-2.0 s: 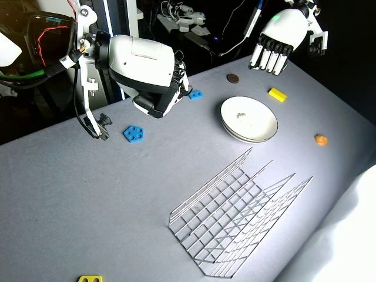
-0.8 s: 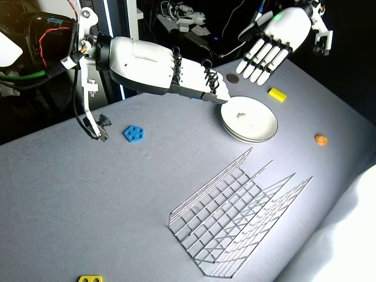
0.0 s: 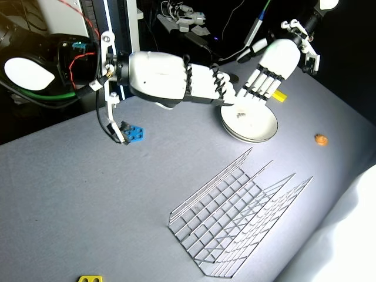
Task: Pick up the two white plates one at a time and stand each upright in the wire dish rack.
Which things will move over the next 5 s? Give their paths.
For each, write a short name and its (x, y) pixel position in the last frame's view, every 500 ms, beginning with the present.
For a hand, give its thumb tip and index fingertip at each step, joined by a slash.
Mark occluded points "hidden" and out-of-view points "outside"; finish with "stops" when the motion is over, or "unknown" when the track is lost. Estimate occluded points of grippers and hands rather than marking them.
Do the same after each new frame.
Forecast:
left robot hand: (184, 100)/(229, 79) (183, 104)/(225, 84) (182, 108)/(222, 91) (183, 109)/(220, 93) (193, 116)/(228, 102) (203, 122)/(236, 107) (219, 130)/(250, 114) (224, 125)/(249, 112) (226, 125)/(246, 113) (226, 123)/(242, 113) (227, 126)/(240, 116)
right robot hand: (238, 61)/(237, 99) (243, 69)/(246, 106) (246, 72)/(248, 108) (244, 74)/(247, 110) (230, 79)/(234, 113) (225, 80)/(232, 110) (224, 80)/(231, 110) (224, 79)/(232, 110) (226, 79)/(234, 110) (228, 79)/(235, 110) (231, 78)/(239, 112)

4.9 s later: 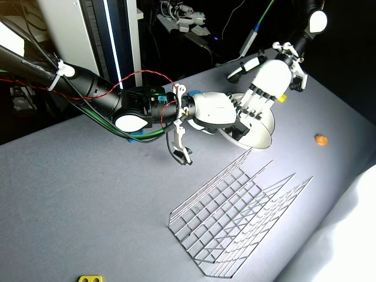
white plate with dark rim: (245, 125) (246, 126) (246, 119) (244, 113) (248, 108) (260, 103) (272, 98) (272, 109) (263, 132) (249, 158) (238, 182)
left robot hand: (227, 126)/(240, 116) (227, 126)/(240, 116) (230, 116)/(246, 107) (233, 106)/(251, 97) (238, 96)/(258, 89) (250, 85)/(274, 79) (261, 76)/(289, 69) (259, 83)/(291, 78) (251, 103)/(286, 100) (242, 127)/(274, 128) (236, 150)/(265, 155)
right robot hand: (229, 79)/(237, 112) (241, 73)/(250, 112) (248, 69)/(259, 109) (255, 69)/(268, 107) (256, 66)/(270, 105) (255, 65)/(269, 103) (253, 64)/(266, 102) (248, 67)/(261, 105) (245, 70)/(256, 109) (244, 72)/(254, 110) (243, 73)/(254, 111)

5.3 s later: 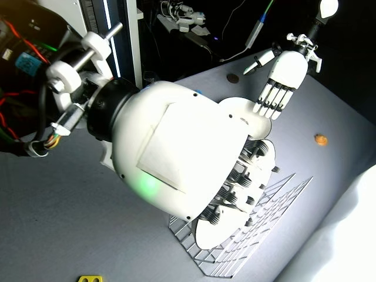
white plate with dark rim: (234, 194) (236, 203) (237, 210) (237, 213) (235, 219) (237, 223) (239, 226) stops
white plate with dark rim: (243, 120) (243, 120) (243, 120) (243, 120) (243, 120) (243, 120) (243, 120) (243, 120) (243, 120) (248, 118) (253, 117)
wire dish rack: (236, 216) (236, 216) (236, 216) (236, 216) (236, 216) (239, 219) (241, 222) stops
left robot hand: (235, 162)/(261, 170) (239, 169)/(264, 188) (243, 176)/(266, 199) (246, 182)/(266, 204) (242, 189)/(262, 213) (243, 196)/(264, 221) (249, 198)/(281, 240) (260, 185)/(297, 231) (260, 141)/(306, 167) (236, 120)/(284, 123) (217, 113)/(264, 97)

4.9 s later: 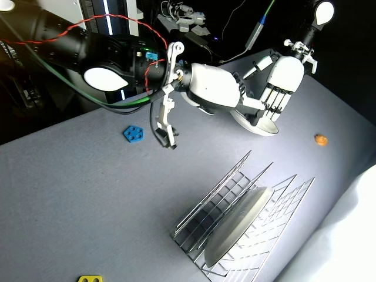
white plate with dark rim: (253, 116) (253, 117) (253, 117) (253, 117) (253, 118) (253, 118) (251, 121) (247, 121) (239, 116) (235, 109) (238, 109)
left robot hand: (216, 113)/(263, 102) (215, 115)/(269, 93) (218, 121)/(272, 99) (224, 124)/(269, 105) (229, 124)/(264, 109) (234, 123)/(259, 112) (234, 125)/(253, 116) (230, 123)/(248, 115) (225, 116)/(243, 110) (224, 104)/(244, 102) (229, 94)/(252, 97)
right robot hand: (243, 78)/(257, 113) (243, 78)/(256, 114) (243, 78)/(256, 114) (243, 78)/(256, 113) (244, 78)/(257, 113) (244, 78)/(257, 113) (245, 79)/(258, 113) (250, 77)/(264, 113) (255, 72)/(270, 111) (258, 70)/(273, 109) (259, 70)/(274, 110)

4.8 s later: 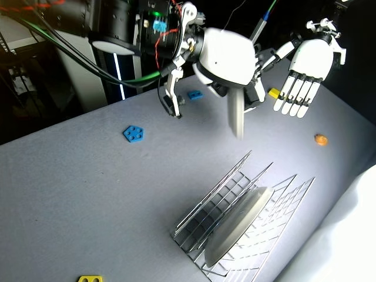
white plate with dark rim: (239, 227) (239, 227) (239, 227) (239, 227) (239, 227) (240, 227) (240, 227) (240, 228) (238, 233) stops
white plate with dark rim: (236, 105) (241, 115) (248, 131) (247, 149) (241, 164) (246, 172) (246, 177) (245, 179) (240, 183) stops
left robot hand: (226, 95)/(247, 96) (232, 94)/(258, 99) (239, 108)/(267, 112) (241, 123)/(269, 126) (239, 137)/(267, 140) (247, 146)/(276, 151) (248, 151)/(275, 157) (248, 155)/(272, 162) (243, 159)/(266, 167) (241, 160)/(269, 170) (247, 152)/(288, 167)
right robot hand: (260, 70)/(276, 110) (257, 70)/(271, 109) (256, 70)/(270, 109) (256, 70)/(270, 109) (256, 70)/(270, 109) (256, 70)/(271, 109) (255, 69)/(269, 108) (254, 69)/(268, 108) (254, 69)/(267, 108) stops

